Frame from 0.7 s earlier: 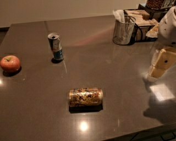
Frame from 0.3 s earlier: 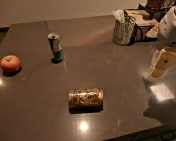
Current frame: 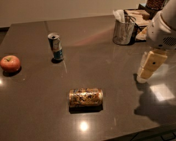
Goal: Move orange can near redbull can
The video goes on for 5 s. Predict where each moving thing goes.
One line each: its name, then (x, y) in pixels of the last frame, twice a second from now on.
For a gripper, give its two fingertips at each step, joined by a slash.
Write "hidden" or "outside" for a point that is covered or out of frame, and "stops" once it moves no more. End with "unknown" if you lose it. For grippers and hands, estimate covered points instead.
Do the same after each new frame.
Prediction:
orange can: (85, 97) (85, 97) (85, 97) (85, 97) (85, 97) (84, 95) (83, 85) (81, 74) (76, 64) (72, 58) (71, 57)
robot gripper: (141, 81)/(137, 38) (123, 88)/(119, 45) (109, 97)/(103, 53) (99, 105)/(92, 62) (94, 109)/(87, 70) (90, 107)/(84, 79) (88, 94)/(86, 78) (85, 81)/(84, 68) (80, 71)/(79, 58) (75, 64)/(75, 52) (74, 63)/(74, 52)

